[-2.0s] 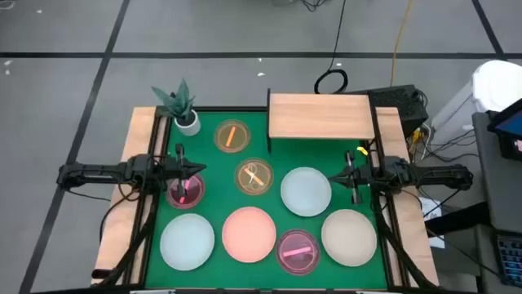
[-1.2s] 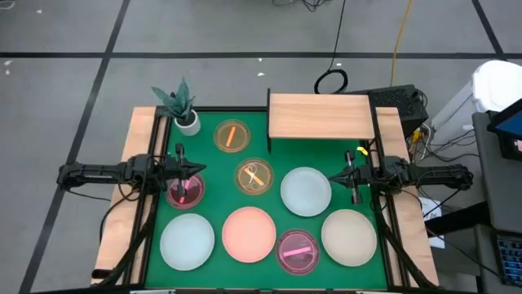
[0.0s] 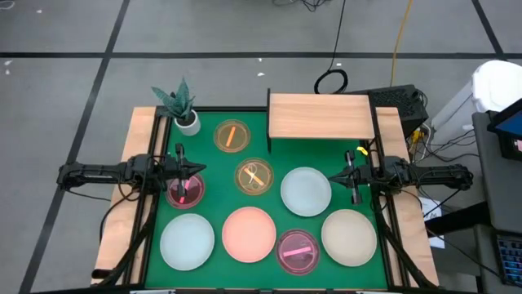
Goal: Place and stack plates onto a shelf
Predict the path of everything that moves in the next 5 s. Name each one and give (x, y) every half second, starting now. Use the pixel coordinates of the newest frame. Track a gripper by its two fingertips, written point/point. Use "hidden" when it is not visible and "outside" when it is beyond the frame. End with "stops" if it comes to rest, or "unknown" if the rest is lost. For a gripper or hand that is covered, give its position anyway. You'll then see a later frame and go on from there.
robot's right gripper: (327, 180)/(327, 180) (327, 180)/(327, 180) (327, 180)/(327, 180) (329, 177)/(329, 177) (330, 171)/(330, 171) (317, 159)/(317, 159) (297, 162)/(297, 162) (287, 184)/(287, 184) (296, 190)/(296, 190) (314, 184)/(315, 182) (324, 183)/(328, 180)

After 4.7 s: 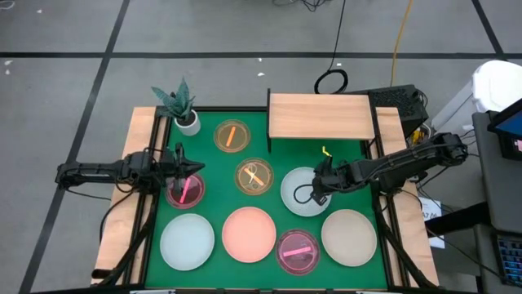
light blue plate: (306, 192) (306, 192) (306, 192) (303, 191) (298, 190) (293, 189) (290, 176) (288, 155) (299, 125) (311, 99) (324, 89)
robot's left gripper: (205, 166)/(205, 166) (210, 168)/(210, 168) (213, 171)/(213, 171) (217, 177)/(217, 177) (217, 178)/(217, 178) (216, 182)/(216, 182) (217, 179)/(217, 179) (218, 171)/(218, 171) (218, 164)/(218, 164) stops
robot's right gripper: (320, 183)/(322, 181) (326, 184)/(331, 181) (324, 186)/(328, 183) (323, 183)/(324, 183) (318, 180)/(318, 180) (308, 174)/(308, 174) (304, 162)/(304, 162) (306, 135)/(306, 135) (323, 114)/(323, 114) (339, 88)/(339, 88) (349, 81)/(349, 81)

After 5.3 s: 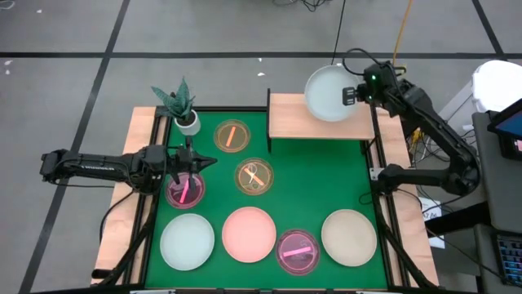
light blue plate: (333, 93) (335, 101) (335, 104) (334, 105) (339, 111) (340, 111) (339, 110) (341, 112) (344, 114) stops
robot's right gripper: (358, 87)/(358, 87) (359, 94)/(359, 94) (358, 97)/(358, 97) (358, 99)/(358, 99) (358, 99)/(359, 99) (343, 106)/(345, 106) (343, 116)/(343, 116) (347, 119)/(347, 119) (348, 120)/(348, 120) (349, 117)/(349, 117) (345, 118)/(345, 118)

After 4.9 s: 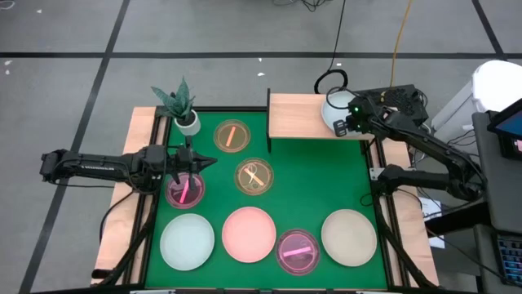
robot's left gripper: (218, 161)/(218, 161) (218, 160)/(218, 161) (218, 160)/(218, 161) (217, 158)/(217, 158) (213, 147)/(213, 147) (220, 159)/(220, 160) (232, 172)/(232, 173) (238, 179)/(237, 185) stops
robot's right gripper: (346, 118)/(346, 118) (343, 119)/(343, 119) (344, 117)/(344, 117) (336, 119)/(336, 119) (319, 129)/(319, 129) (303, 155)/(303, 155) (301, 165)/(301, 165) (302, 174)/(302, 174) stops

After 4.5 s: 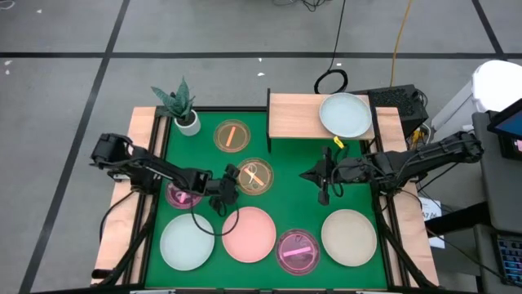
translucent orange plate: (254, 176) (254, 176) (254, 175) (254, 175) (253, 174) (263, 176) (277, 172) (291, 151) (297, 132) (303, 112) (302, 107)
robot's left gripper: (240, 184)/(236, 190) (240, 182)/(236, 187) (239, 182)/(237, 185) (239, 184)/(238, 185) (240, 185)/(239, 185) (248, 188)/(248, 188) (260, 183)/(260, 183) (273, 163)/(273, 163) (282, 139)/(282, 139) (292, 128)/(292, 128) (292, 122)/(292, 123)
robot's right gripper: (299, 175)/(299, 175) (299, 175)/(299, 175) (299, 175)/(299, 175) (299, 175)/(299, 175) (299, 175)/(299, 175) (302, 180)/(302, 180) (317, 178)/(317, 178) (321, 179)/(321, 179) stops

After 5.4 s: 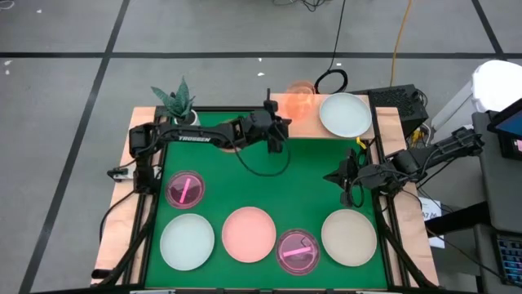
robot's left gripper: (291, 119)/(291, 120) (287, 121)/(287, 121) (285, 123)/(285, 124) (289, 126)/(289, 127) (285, 118)/(285, 119) (285, 122)/(285, 123) (285, 122)/(285, 124) (286, 123)/(286, 127) (283, 123)/(284, 126) (259, 129)/(260, 133) (259, 133)/(260, 137)

